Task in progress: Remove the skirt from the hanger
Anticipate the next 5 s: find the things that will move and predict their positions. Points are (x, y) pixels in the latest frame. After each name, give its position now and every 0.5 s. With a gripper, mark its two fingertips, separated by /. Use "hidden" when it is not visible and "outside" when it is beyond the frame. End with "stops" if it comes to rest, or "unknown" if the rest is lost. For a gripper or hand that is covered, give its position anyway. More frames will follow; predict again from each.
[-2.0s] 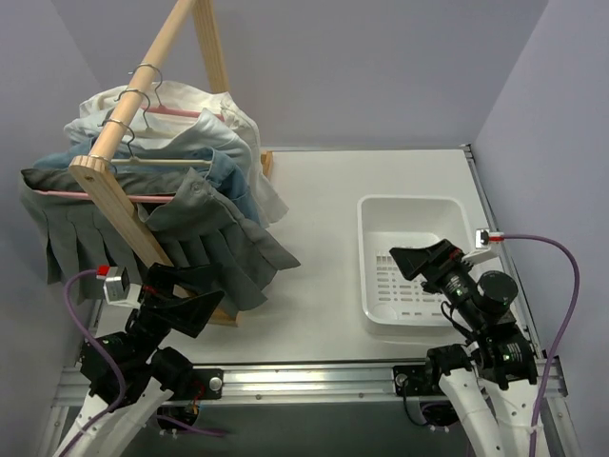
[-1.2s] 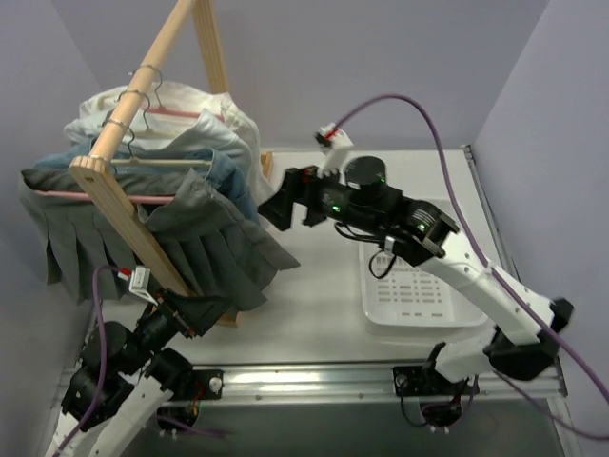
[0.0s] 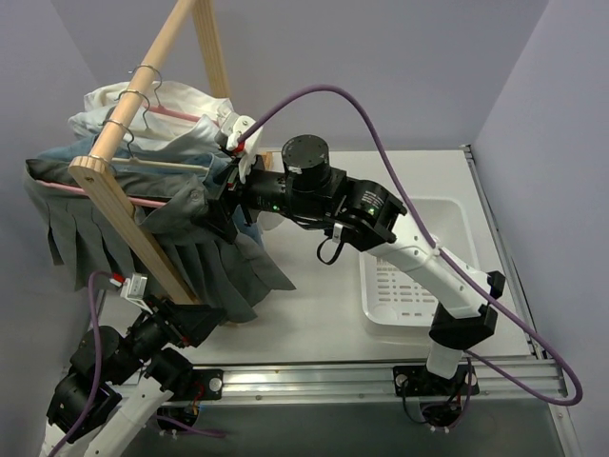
grey pleated skirt: (156, 239) (146, 235) (154, 225) (175, 216) (211, 222) (264, 255) (280, 267) (286, 274) (286, 272) (285, 268) (285, 265)
pink hanger: (112, 200) (108, 201) (116, 187) (134, 170) (171, 174) (231, 216) (242, 228) (244, 234) (244, 229) (242, 227) (242, 222)
robot's left gripper: (209, 306)/(225, 310) (210, 307)/(225, 312) (214, 301)/(227, 310) (220, 290)/(232, 300) (225, 272)/(235, 282) (227, 222)/(239, 237) (243, 202)/(260, 212) (245, 195)/(260, 203) (254, 199)/(254, 199) (252, 197)/(252, 197) (249, 190)/(249, 190)
robot's right gripper: (193, 218)/(212, 183) (187, 204)/(190, 197) (185, 203)/(185, 202) (195, 180)/(195, 179) (232, 185)/(233, 184) (292, 232)/(292, 232) (298, 242)/(298, 241) (298, 244)/(298, 243) (292, 238)/(305, 219) (308, 223)/(317, 210) (335, 214)/(336, 214)

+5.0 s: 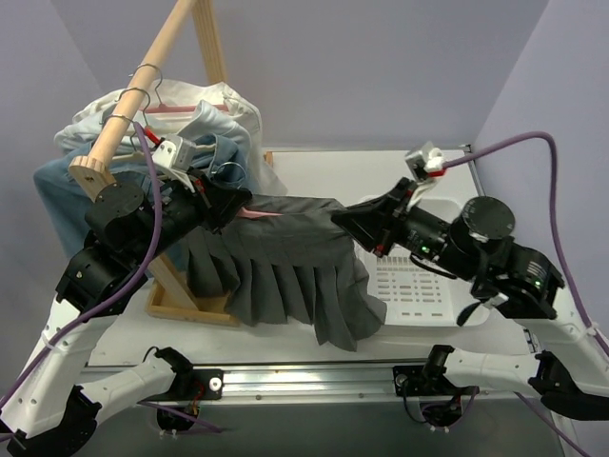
grey pleated skirt: (285, 265) (282, 271) (326, 237) (408, 176) (436, 210) (392, 228) (395, 259) (411, 261) (419, 269) (413, 268) (413, 268)
pink hanger: (242, 222) (258, 209) (259, 216) (260, 237) (266, 246) (266, 250) (267, 254) (265, 257) (263, 257) (261, 253) (257, 250)
robot's left gripper: (249, 190)/(249, 190) (252, 177)/(252, 177) (261, 170)/(261, 170) (253, 205)/(253, 205) (276, 213)/(276, 214) (276, 218)/(276, 218) (282, 224)/(282, 224) (279, 227)/(279, 227) (279, 227)/(279, 228) (277, 226)/(277, 226) (273, 224)/(274, 224)
robot's right gripper: (334, 214)/(335, 214) (364, 255)/(364, 255) (294, 225)/(295, 224) (440, 95)/(441, 95) (459, 93)/(461, 93) (438, 170)/(439, 171) (436, 215)/(437, 215) (494, 223)/(495, 224) (471, 216)/(473, 217) (372, 206)/(405, 206) (351, 244)/(364, 226)

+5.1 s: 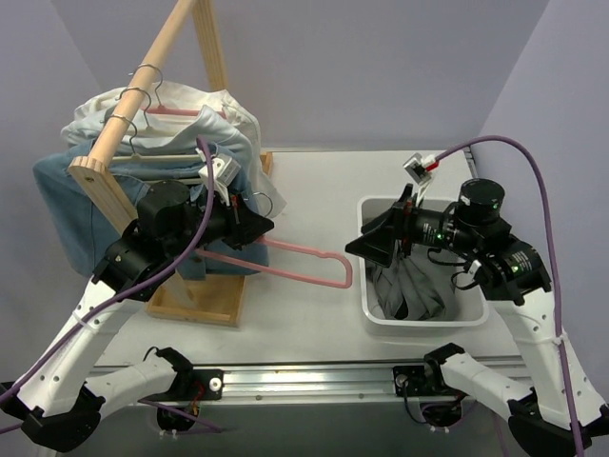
pink hanger: (256, 249) (255, 250) (278, 244) (264, 236) (232, 239) (229, 230) (210, 207) (182, 191) (138, 190) stops
blue denim skirt: (151, 211) (153, 209) (160, 206) (150, 209) (143, 198) (157, 202) (160, 205) (162, 209) stops
robot's left gripper: (273, 222)/(273, 222) (272, 221)/(272, 221) (247, 228)/(266, 257) (220, 260)/(241, 286) (219, 269)/(242, 291) (221, 265)/(244, 286) (219, 274)/(241, 298) (217, 281)/(237, 305) (216, 284)/(235, 310) (218, 287)/(237, 313) (221, 287)/(240, 313)
robot's right gripper: (346, 248)/(359, 231) (314, 282)/(314, 282) (330, 277)/(330, 277) (320, 268)/(320, 268) (292, 261)/(292, 261) (342, 278)/(342, 278) (338, 252)/(338, 252) (257, 219)/(257, 219) (207, 213)/(207, 213) (219, 230)/(237, 199) (232, 162)/(249, 137)

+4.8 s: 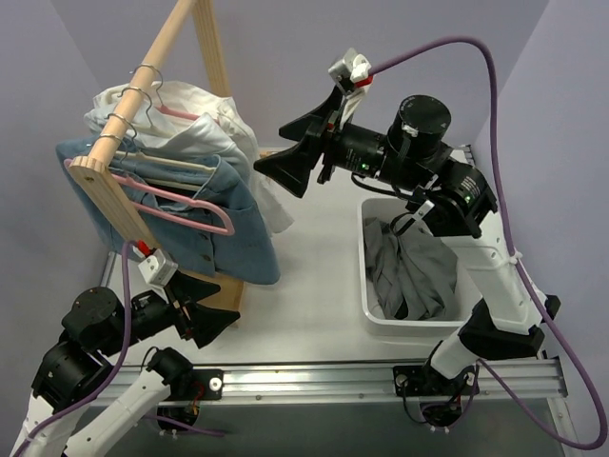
pink hanger: (141, 194) (131, 193) (125, 190) (130, 192) (131, 194) (128, 192) (128, 193) (128, 193) (128, 191) (129, 196) (145, 201)
blue denim skirt: (171, 210) (155, 208) (139, 200) (155, 208) (163, 210) (160, 206) (164, 208) (162, 207) (146, 200) (137, 201) (175, 211)
cream hanger: (142, 166) (138, 167) (130, 165) (137, 166) (139, 167) (136, 166) (135, 166) (135, 166) (132, 166) (129, 167) (142, 168)
robot's right gripper: (253, 166)/(274, 136) (213, 178)/(228, 159) (201, 193)/(215, 172) (212, 208)/(232, 182) (215, 218)/(233, 196) (207, 230)/(223, 207) (208, 252)/(225, 228) (196, 225)/(211, 205) (186, 198)/(187, 197) (181, 196)/(182, 194) (196, 181)/(197, 180)

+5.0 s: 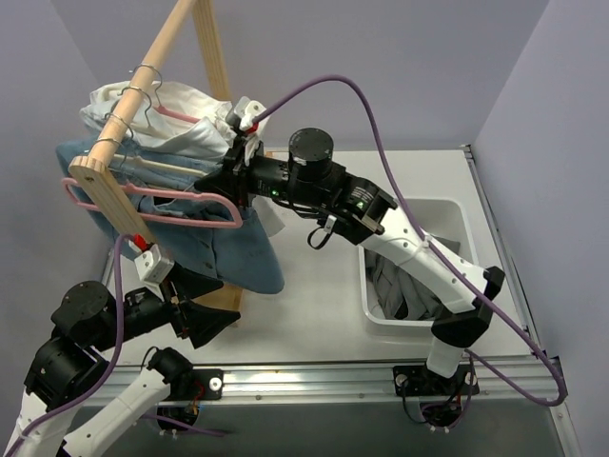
pink hanger: (145, 202) (146, 194) (124, 185) (132, 194) stops
blue denim skirt: (174, 212) (186, 195) (225, 210) (284, 254) (291, 264) (293, 263) (287, 251) (278, 242) (274, 242) (307, 235) (302, 241)
cream hanger: (141, 169) (158, 145) (201, 158) (251, 205) (265, 209) (268, 203) (266, 197) (265, 194) (268, 196) (271, 193) (290, 186)
robot's left gripper: (224, 283)/(240, 313) (229, 276)/(244, 307) (242, 241)/(254, 275) (232, 162)/(252, 192) (252, 157)/(278, 176) (278, 172)/(278, 173) (277, 166)/(277, 166) (275, 161)/(275, 161) (276, 164)/(276, 164) (275, 159)/(275, 159) (301, 146)/(301, 146)
robot's right gripper: (196, 182)/(197, 180) (211, 155)/(212, 154) (260, 170)/(260, 169) (306, 221)/(307, 219) (319, 221)/(320, 220) (317, 218)/(318, 217) (345, 239)/(363, 215) (343, 249)/(366, 232) (344, 227)/(349, 224) (398, 230)/(398, 230) (372, 227)/(372, 227)

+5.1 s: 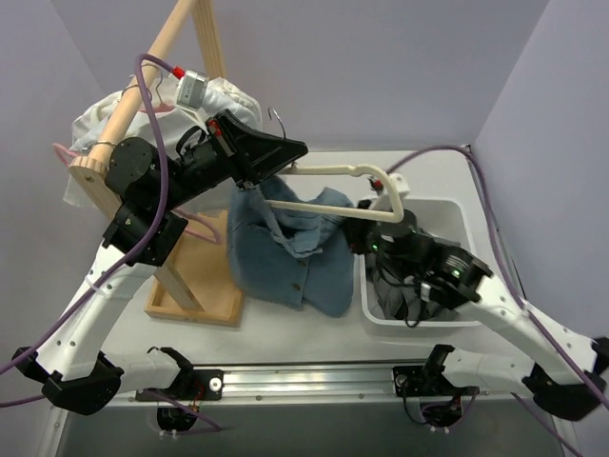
pink hanger: (130, 190) (138, 195) (132, 193) (130, 192) (122, 187) (115, 182) (119, 187) (123, 191) (128, 192) (124, 188) (123, 186)
blue denim skirt: (291, 246) (319, 203) (429, 185) (421, 214) (405, 236) (409, 238) (413, 239) stops
cream hanger: (297, 185) (259, 203) (289, 213) (298, 217) (306, 220) (310, 220) (309, 215) (326, 233) (332, 234) (301, 202) (243, 215)
robot's left gripper: (305, 145)/(305, 145) (273, 163)/(273, 163) (308, 180)/(308, 180) (313, 186)/(313, 187) (325, 190)/(325, 190) (325, 194)/(325, 194) (322, 186)/(322, 186) (311, 178)/(332, 191) (277, 221)/(280, 255) (256, 276)/(256, 312) (258, 280)/(261, 312)
robot's right gripper: (344, 221)/(344, 221) (357, 153)/(357, 153) (469, 88)/(469, 88) (427, 159)/(427, 159) (435, 217)/(435, 217) (402, 190)/(440, 204) (362, 216)/(386, 208) (371, 232)/(371, 232) (377, 229)/(377, 229) (349, 178)/(349, 178) (294, 209)/(294, 209)

